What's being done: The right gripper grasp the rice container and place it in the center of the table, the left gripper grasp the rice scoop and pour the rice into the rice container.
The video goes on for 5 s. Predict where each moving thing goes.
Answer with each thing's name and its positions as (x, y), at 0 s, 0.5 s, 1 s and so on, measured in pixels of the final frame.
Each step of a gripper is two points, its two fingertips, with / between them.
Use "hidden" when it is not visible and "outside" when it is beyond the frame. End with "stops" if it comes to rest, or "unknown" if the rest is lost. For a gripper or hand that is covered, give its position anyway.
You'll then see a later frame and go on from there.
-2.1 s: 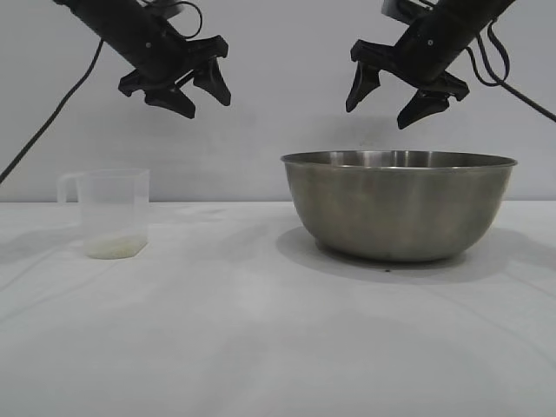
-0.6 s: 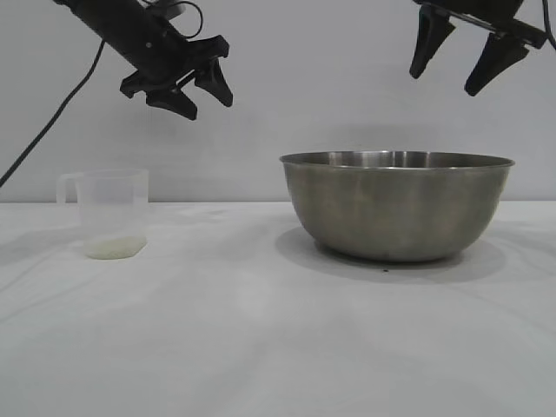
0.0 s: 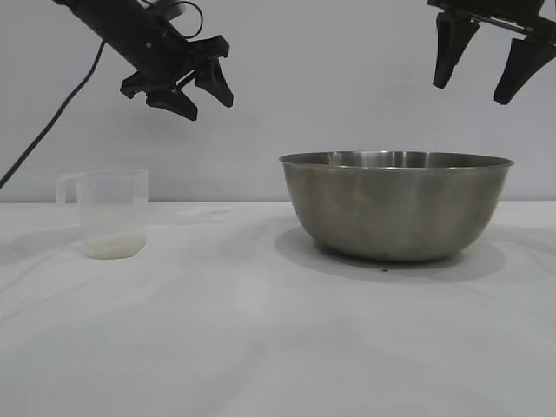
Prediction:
steel bowl: (397, 205) (397, 205) (397, 205) (394, 205) (380, 207) (360, 209) (345, 211) stops
right gripper: (439, 87)/(501, 103) (446, 120)/(511, 139) (440, 163)/(509, 182) (470, 180)/(498, 188) (468, 184)/(480, 187) (443, 185)/(464, 189) (415, 178)/(453, 186) (403, 134)/(463, 145) (448, 55)/(497, 62) (491, 0)/(527, 10) outside

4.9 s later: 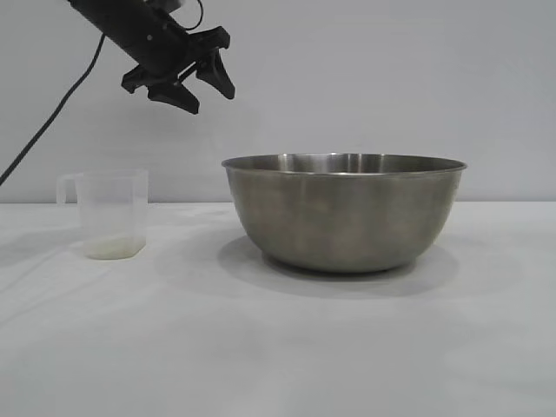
left gripper: (196, 113)/(233, 98) (198, 113)/(234, 98) (198, 113)/(234, 97) (197, 114)/(233, 99) (196, 115)/(232, 101) (194, 110)/(228, 100) (197, 63)/(228, 53) (199, 28)/(228, 14) (181, 28)/(214, 19) (153, 39)/(191, 36) (137, 39)/(179, 34)

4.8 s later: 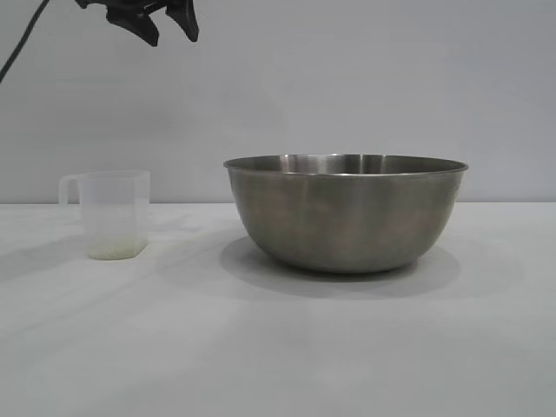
clear plastic measuring cup: (110, 214) (110, 214) (110, 214) (110, 214) (110, 214) (110, 214) (110, 214) (110, 214) (123, 214) (130, 212) (134, 201)
left gripper: (156, 45)/(195, 41) (111, 31)/(154, 27) (92, 68)/(121, 63) (72, 104)/(87, 99) (55, 144)/(60, 139) (46, 195)/(54, 191) (59, 214)/(64, 207) (49, 219)/(75, 207) (73, 215)/(101, 197) (122, 204)/(112, 192) (137, 184)/(118, 173)

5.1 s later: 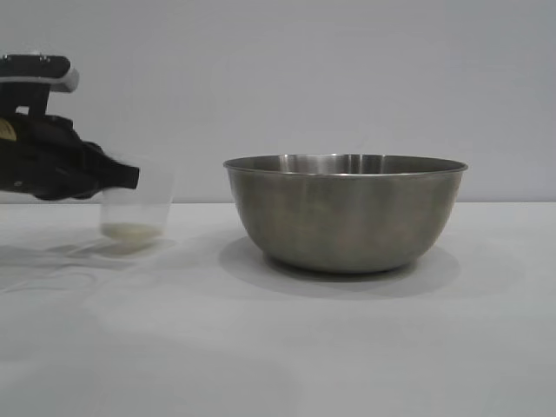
clear plastic measuring cup: (135, 197) (164, 139) (235, 105) (293, 103) (316, 121) (317, 112) (270, 83) (221, 65) (161, 125) (122, 172) (126, 215)
left gripper: (138, 178)/(120, 168) (161, 126)/(155, 112) (233, 73)/(244, 66) (309, 61)/(324, 58) (358, 92)/(365, 82) (363, 91)/(370, 79) (308, 77)/(305, 64) (250, 69)/(237, 55) (174, 108)/(160, 101) (135, 157)/(121, 148) (124, 207)/(106, 195)

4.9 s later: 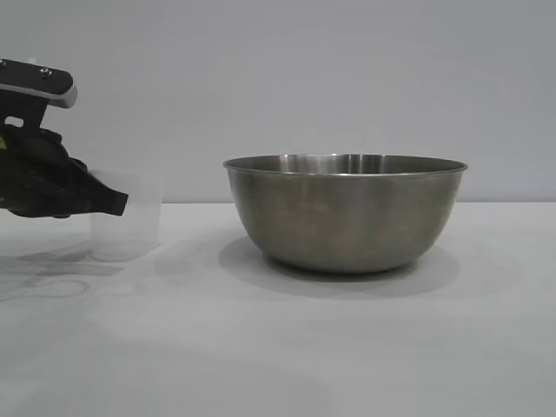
clear plastic measuring cup: (124, 215) (134, 216) (140, 216) stops
left gripper: (125, 205)/(108, 195) (115, 217)/(97, 197) (109, 224)/(91, 199) outside outside outside outside outside outside outside outside

